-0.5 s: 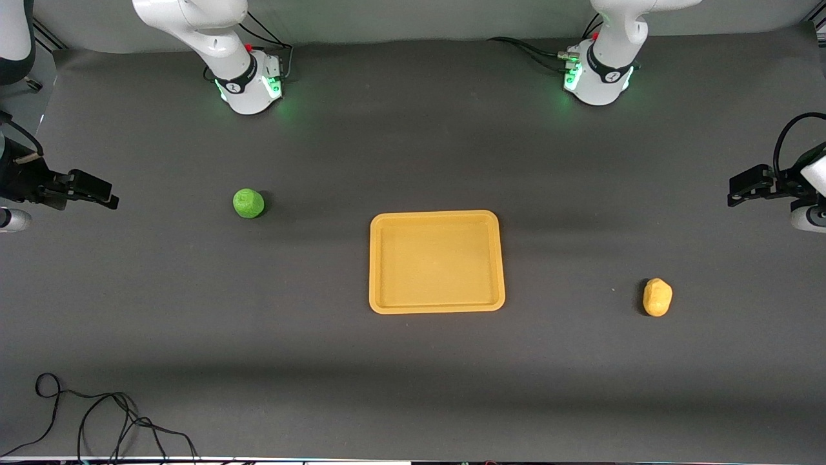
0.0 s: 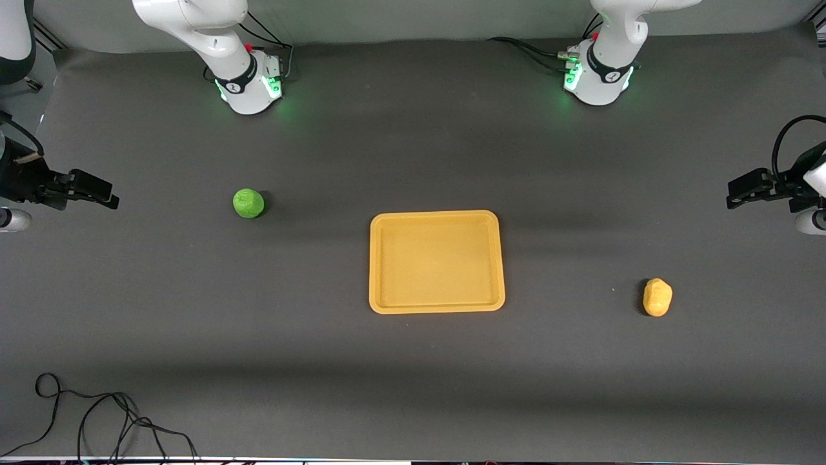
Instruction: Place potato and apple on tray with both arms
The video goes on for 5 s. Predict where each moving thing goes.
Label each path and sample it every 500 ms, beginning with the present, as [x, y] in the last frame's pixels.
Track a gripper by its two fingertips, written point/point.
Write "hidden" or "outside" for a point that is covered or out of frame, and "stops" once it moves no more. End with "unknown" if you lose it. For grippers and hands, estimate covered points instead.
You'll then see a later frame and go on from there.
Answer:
green apple: [248, 203] [248, 203] [248, 203] [248, 203] [248, 203] [248, 203] [248, 203] [248, 203] [246, 206] [262, 223] [282, 241]
yellow potato: [657, 297] [657, 297] [657, 297] [656, 297] [643, 299] [618, 297] hidden hidden hidden hidden hidden
robot's left gripper: [731, 204]/[789, 207] [701, 242]/[751, 245] [658, 292]/[699, 296] [642, 291]/[676, 295] [640, 300]/[661, 303] [586, 297]/[608, 295] [476, 264]/[497, 261] [467, 260]/[487, 257] [468, 258]/[499, 253] [542, 263]/[583, 257] [676, 262]/[724, 263]
robot's right gripper: [68, 205]/[115, 204] [74, 207]/[121, 206] [115, 193]/[161, 189] [151, 144]/[193, 139] [171, 157]/[209, 152] [202, 182]/[236, 178] [226, 202]/[258, 198] [235, 208]/[264, 205] [238, 211]/[259, 208] [188, 203]/[214, 200] [152, 229]/[182, 226]

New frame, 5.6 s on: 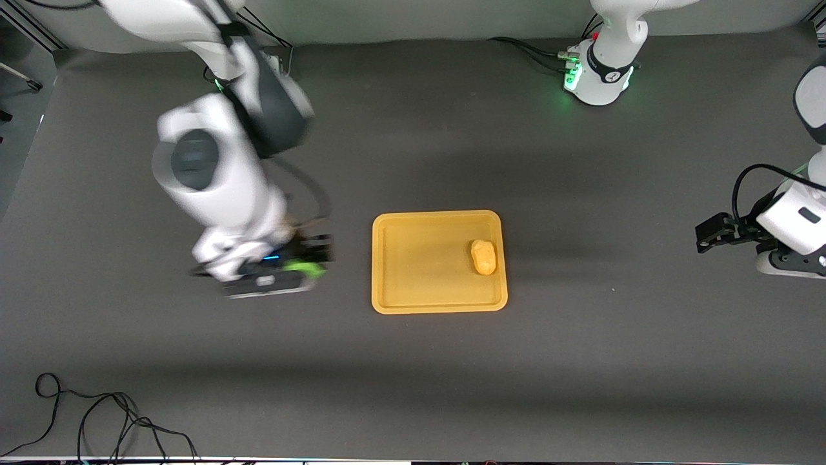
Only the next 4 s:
green apple: [303, 262] [378, 257] [437, 255] stops
robot's right gripper: [289, 268]/[320, 265] [410, 236]/[438, 234] [421, 260]/[445, 259] [420, 264]/[454, 262] [412, 251]/[454, 251] [298, 231]/[350, 233] [133, 228]/[183, 232] [52, 215]/[101, 216] [53, 216]/[103, 215]

